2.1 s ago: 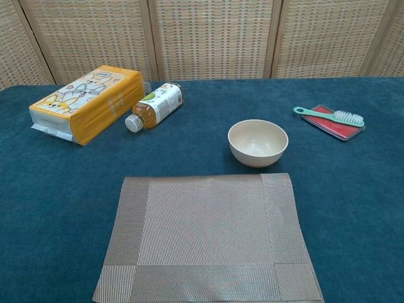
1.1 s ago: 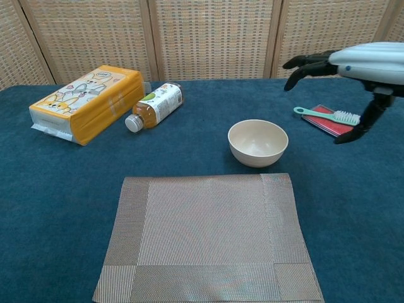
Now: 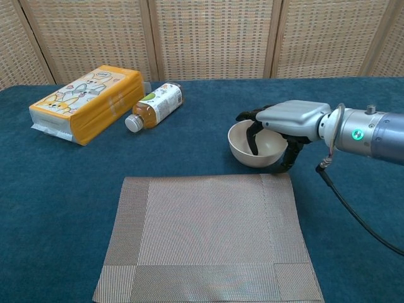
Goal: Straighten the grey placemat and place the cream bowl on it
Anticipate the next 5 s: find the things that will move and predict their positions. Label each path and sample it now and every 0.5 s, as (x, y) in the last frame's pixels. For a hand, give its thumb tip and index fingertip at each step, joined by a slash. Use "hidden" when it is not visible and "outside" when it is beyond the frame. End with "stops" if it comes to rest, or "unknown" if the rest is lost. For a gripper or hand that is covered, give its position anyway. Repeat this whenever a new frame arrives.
cream bowl: (258, 143) (256, 128) (342, 89) (396, 129) (400, 136) stops
left robot hand: outside outside outside outside outside outside (63, 247)/(119, 202) (67, 286)/(111, 258) (76, 302)/(118, 277) (89, 299)/(126, 275) (104, 294)/(134, 277)
right robot hand: (271, 171)/(256, 154) (269, 148)/(267, 137) (348, 109)/(348, 97) (403, 145)/(403, 134) outside outside outside outside outside outside outside

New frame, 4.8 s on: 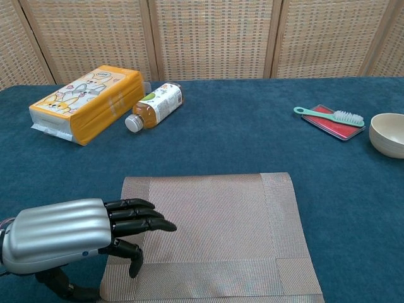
grey woven placemat: (209, 237) (212, 236) (214, 235) (215, 234) (215, 213) (205, 195) (194, 192) stops
left robot hand: (100, 295)/(133, 275) (111, 292)/(136, 280) (120, 287)/(139, 282) (136, 249)/(146, 249) (148, 146)/(153, 144) (126, 90)/(131, 85) (91, 84)/(84, 50) outside outside outside outside
right robot hand: outside outside outside outside outside outside outside (403, 196)/(367, 136) (381, 232)/(305, 169) (342, 247)/(264, 191) (318, 257)/(243, 203)

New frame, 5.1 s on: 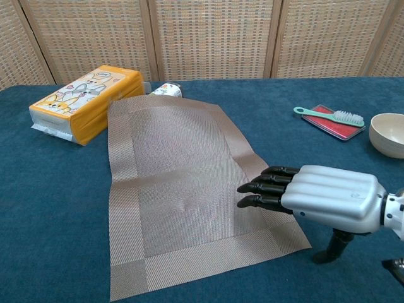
grey woven placemat: (191, 191) (190, 190) (184, 183) (186, 183) (185, 183) (184, 186) (230, 204) (297, 201) (303, 176) (303, 193) (303, 193)
right robot hand: (314, 259)/(239, 205) (300, 252)/(226, 201) (284, 233)/(220, 184) (287, 225)/(235, 192) (288, 215)/(263, 202) (285, 213)/(276, 210) (350, 214)/(344, 214) (398, 154)/(391, 142) (366, 73)/(353, 68) outside outside

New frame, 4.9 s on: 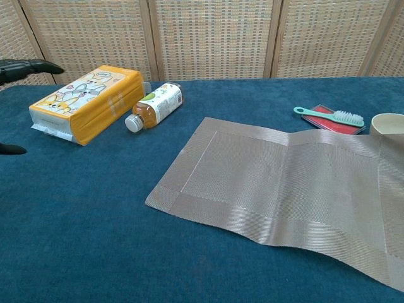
grey woven placemat: (303, 193) (303, 193) (303, 193) (304, 193) (307, 193) (306, 195) (282, 199) (228, 202) (210, 219) (201, 231) (192, 233)
left robot hand: (25, 151)/(62, 71) (110, 188)/(157, 137) (136, 196)/(183, 155) (150, 199)/(198, 163) (167, 191)/(203, 169) (184, 176)/(197, 172) (163, 165)/(169, 168) (109, 168)/(114, 172) (85, 203)/(92, 208) (71, 240)/(80, 246) (11, 235)/(97, 159)

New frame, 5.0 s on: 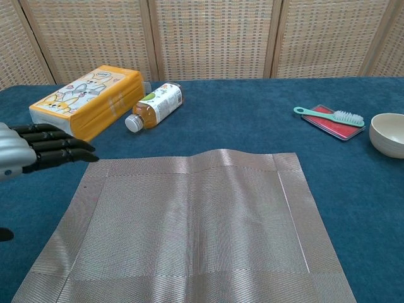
cream bowl: (399, 136) (399, 136) (399, 136) (399, 135) (398, 111) (332, 101) (244, 138) (190, 184) (194, 199) stops
right robot hand: outside outside (403, 164)/(395, 119) (403, 167)/(394, 132) (397, 140)/(400, 121) (342, 131)/(347, 115) (268, 165)/(268, 150) (220, 207)/(216, 196) (227, 223)/(213, 213) (264, 204)/(193, 167) (360, 125)/(318, 77)

